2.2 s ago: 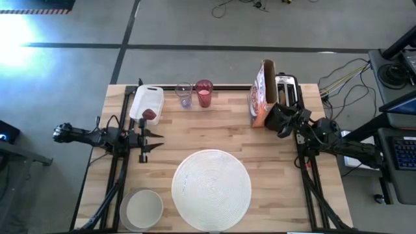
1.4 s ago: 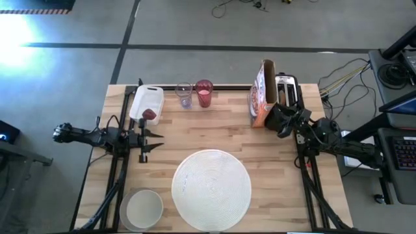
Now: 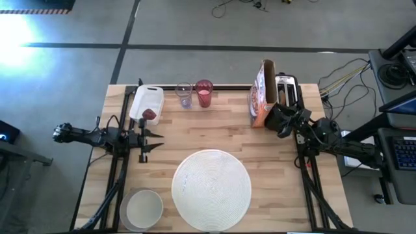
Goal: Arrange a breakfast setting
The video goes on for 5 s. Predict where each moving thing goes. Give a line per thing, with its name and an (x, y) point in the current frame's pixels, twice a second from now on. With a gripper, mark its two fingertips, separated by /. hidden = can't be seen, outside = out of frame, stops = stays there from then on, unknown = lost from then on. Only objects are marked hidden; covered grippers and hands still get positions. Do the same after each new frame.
robot's left gripper: (164, 137)/(164, 143) (164, 137)/(164, 142) (164, 137)/(164, 142) (163, 133)/(163, 138) (159, 123)/(160, 127) (158, 118)/(160, 122) (172, 122)/(174, 126) (186, 138)/(188, 142) (197, 161)/(197, 166) (206, 174)/(206, 179) (207, 181)/(207, 186)

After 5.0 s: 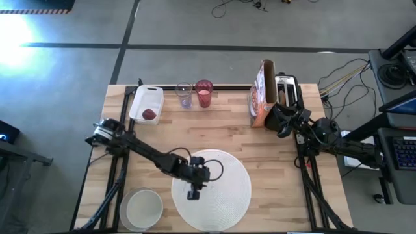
round white woven placemat: (211, 190) (212, 190) (214, 185) (217, 170) (215, 159) (211, 151) stops
robot's left gripper: (207, 181)/(207, 186) (204, 191)/(203, 196) (205, 187)/(204, 192) (208, 168)/(208, 173) (204, 159)/(204, 163) (198, 152)/(199, 157) (201, 155)/(202, 159) (204, 156)/(205, 161) (203, 151)/(203, 156) (176, 131)/(179, 140) (156, 119)/(158, 124)

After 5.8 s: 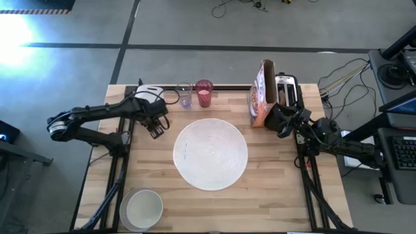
white plastic tray: (147, 105) (147, 105) (147, 104) (146, 104) (146, 104) (144, 106) (143, 111) (155, 119) (178, 127) (195, 134) (205, 138)
robot's left gripper: (152, 121)/(154, 125) (153, 123)/(155, 127) (155, 119)/(157, 123) (149, 116)/(151, 120) (151, 121)/(153, 124) (152, 123)/(152, 124) (152, 129)/(152, 129) (162, 140)/(162, 140) (174, 153)/(174, 153) (187, 158)/(187, 158) (190, 161)/(190, 161)

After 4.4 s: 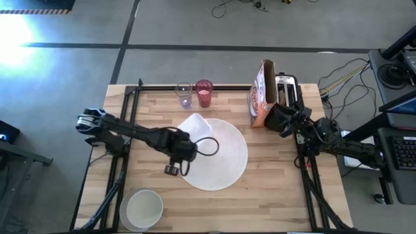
white plastic tray: (191, 133) (204, 137) (208, 140) (211, 145) (213, 148) (214, 150) (217, 152) (220, 155) (221, 156) (223, 155) (227, 153)
dark red piece of meat: hidden hidden hidden (201, 144) (202, 146) (204, 146) (207, 148) (209, 150) (211, 150) (213, 149) (218, 147)
robot's left gripper: (183, 157)/(183, 157) (189, 160)/(189, 160) (193, 161)/(193, 161) (194, 162)/(194, 162) (194, 162)/(194, 162) (195, 162)/(195, 162) (197, 165)/(197, 165) (199, 165)/(199, 165) (201, 165)/(201, 165) (201, 165)/(201, 165) (209, 164)/(206, 167)
robot's right gripper: (272, 109)/(273, 105) (271, 111)/(271, 108) (260, 116)/(262, 112) (254, 130)/(254, 126) (244, 150)/(243, 144) (239, 161)/(237, 155) (235, 166)/(232, 161) (236, 168)/(234, 163) (237, 172)/(235, 167) (237, 173)/(236, 171) (237, 174)/(237, 174)

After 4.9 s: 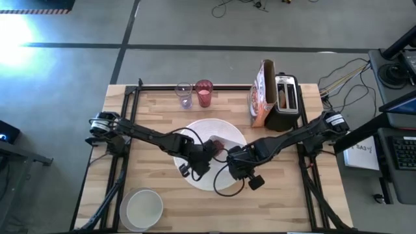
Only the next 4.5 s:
white plastic tray: (226, 153) (230, 152) (240, 146) (257, 159) (276, 179) (285, 194) (289, 204) (290, 202) (276, 210) (273, 213)
dark red piece of meat: (218, 148) (222, 146) (238, 141) (256, 153) (278, 172) (288, 186) (290, 193) (291, 193) (266, 202) (260, 208)
robot's left gripper: (208, 164)/(206, 166) (213, 164)/(208, 168) (221, 161)/(216, 166) (215, 153)/(211, 158) (214, 153)/(210, 158) (214, 152)/(210, 158) stops
robot's right gripper: (237, 174)/(237, 174) (244, 173)/(244, 173) (248, 174)/(248, 174) (259, 190)/(259, 190) (275, 214)/(275, 214) (285, 231)/(285, 231) outside outside outside outside

